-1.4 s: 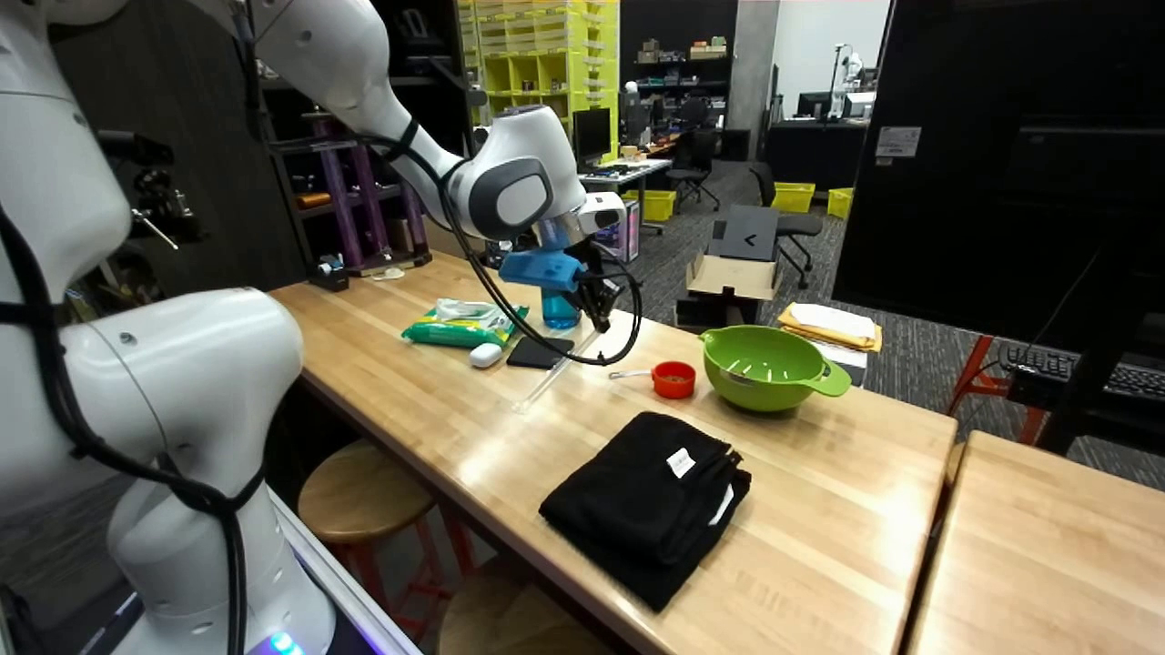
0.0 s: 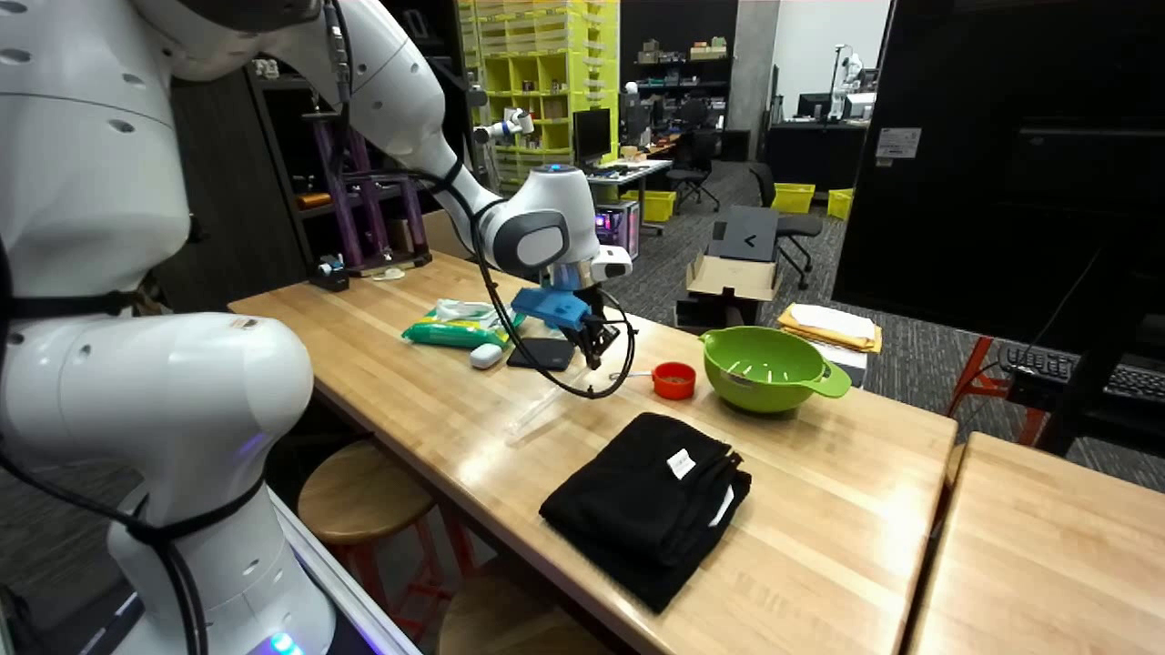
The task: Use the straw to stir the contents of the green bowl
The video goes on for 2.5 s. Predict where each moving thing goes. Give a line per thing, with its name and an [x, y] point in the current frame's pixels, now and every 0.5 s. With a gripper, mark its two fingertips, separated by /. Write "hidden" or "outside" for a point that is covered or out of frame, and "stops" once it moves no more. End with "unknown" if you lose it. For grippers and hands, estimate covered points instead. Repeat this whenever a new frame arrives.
gripper: [596, 367]/[594, 366] [612, 372]/[602, 369] [613, 353]/[584, 347] [610, 333]/[572, 325] [580, 333]/[544, 321] [548, 334]/[511, 323]

